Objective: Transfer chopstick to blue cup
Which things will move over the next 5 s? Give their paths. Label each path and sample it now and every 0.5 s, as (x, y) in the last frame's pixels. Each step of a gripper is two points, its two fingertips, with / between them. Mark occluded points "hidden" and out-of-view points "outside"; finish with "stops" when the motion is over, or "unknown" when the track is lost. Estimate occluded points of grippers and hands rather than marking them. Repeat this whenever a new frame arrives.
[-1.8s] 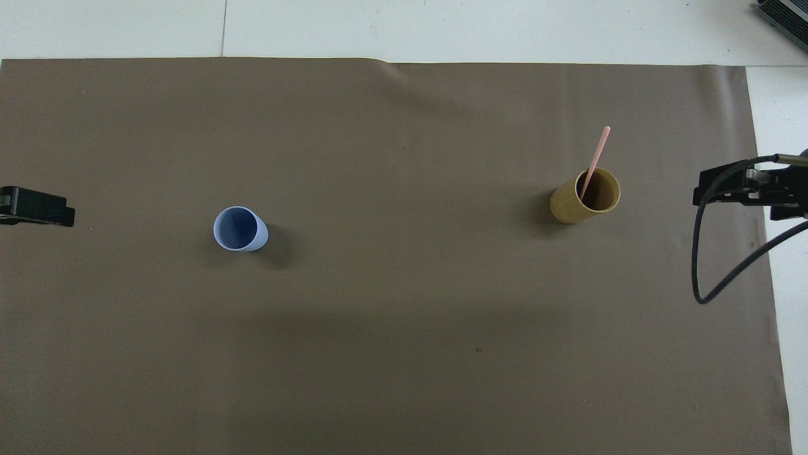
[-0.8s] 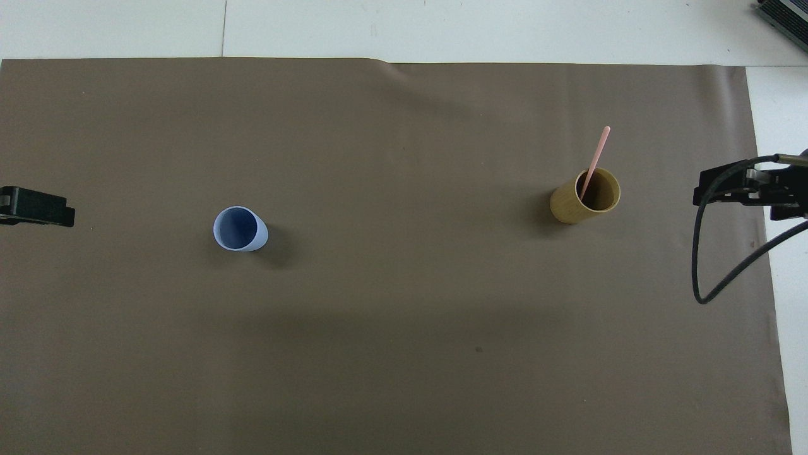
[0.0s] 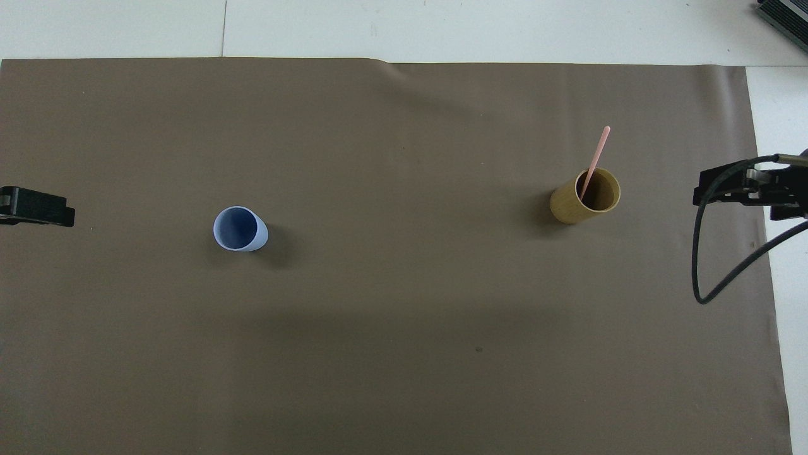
robot's left gripper: (63, 216)/outside (63, 216)/outside (63, 216)/outside (63, 216)/outside (63, 216)/outside (63, 216)/outside (63, 216)/outside (63, 216)/outside (63, 216)/outside (63, 216)/outside (80, 231)/(5, 230)
robot's right gripper: (773, 210)/(700, 196) (773, 210)/(700, 196) (773, 207)/(701, 193) (762, 196)/(691, 183) (718, 163)/(655, 152) (674, 143)/(617, 136) (632, 134)/(588, 133) (621, 136)/(593, 137) (617, 135)/(594, 136) (617, 135)/(594, 136) (618, 126)/(594, 127)

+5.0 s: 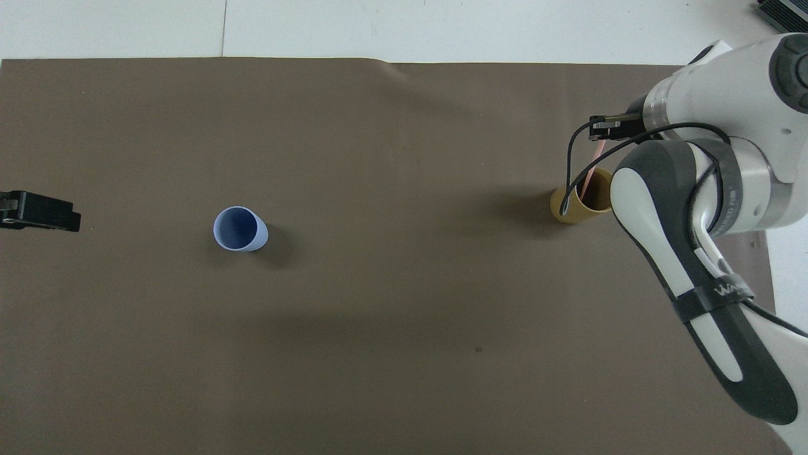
blue cup: (240, 230) (240, 230) (240, 230) (240, 230) (239, 231) (252, 221) (312, 202) (373, 210) (408, 222) stops
pink chopstick: (591, 169) (591, 170) (591, 171) (601, 170) (618, 170) (632, 168) (641, 164) (639, 165) (635, 166) (623, 167) (612, 167)
robot's left gripper: (75, 227)/outside (159, 232)/(98, 230) (208, 215)/(157, 219) (232, 225)/(185, 231) (226, 235)/(206, 237) (216, 216)/(213, 216) (290, 198)/(288, 198) (359, 211)/(357, 211) (387, 222)/(384, 222) (394, 215)/(379, 215) (356, 172)/(301, 178)
robot's right gripper: (618, 128)/(594, 128) (610, 128)/(588, 127) (605, 131)/(600, 131) (613, 119)/(608, 119) (647, 114)/(641, 115) (667, 110)/(661, 111) (669, 108)/(663, 109) (668, 109)/(662, 110) (663, 109)/(657, 110) (648, 111)/(643, 112) (611, 112)/(605, 113)

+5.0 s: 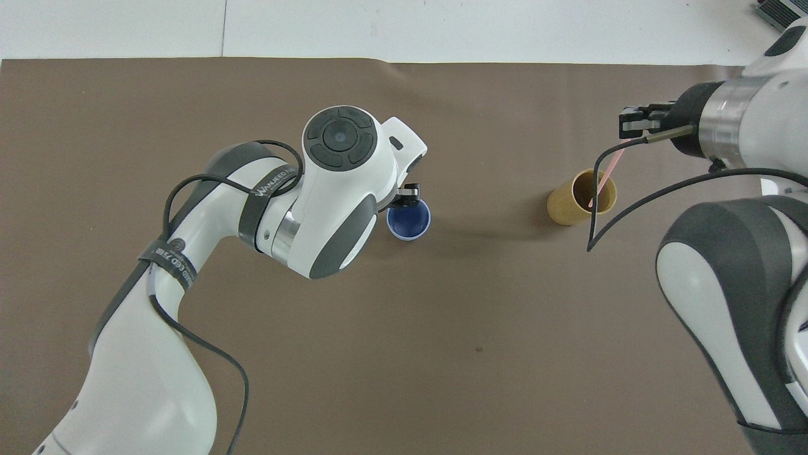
pink chopstick: (611, 167) (535, 171) (462, 177) (413, 186) (407, 197) stops
robot's left gripper: (347, 170)/(292, 176) (189, 183)/(128, 180) (85, 195)/(18, 186) (45, 219)/outside (47, 236)/outside (42, 227)/outside stops
robot's right gripper: (609, 112)/(603, 113) (533, 121)/(527, 122) (439, 134)/(434, 136) (411, 141)/(406, 143) (399, 163)/(394, 166) (406, 172)/(394, 177) (424, 155)/(386, 172) (501, 162)/(447, 177) (656, 186)/(589, 187) (749, 201)/(679, 190) (757, 201)/(686, 189)

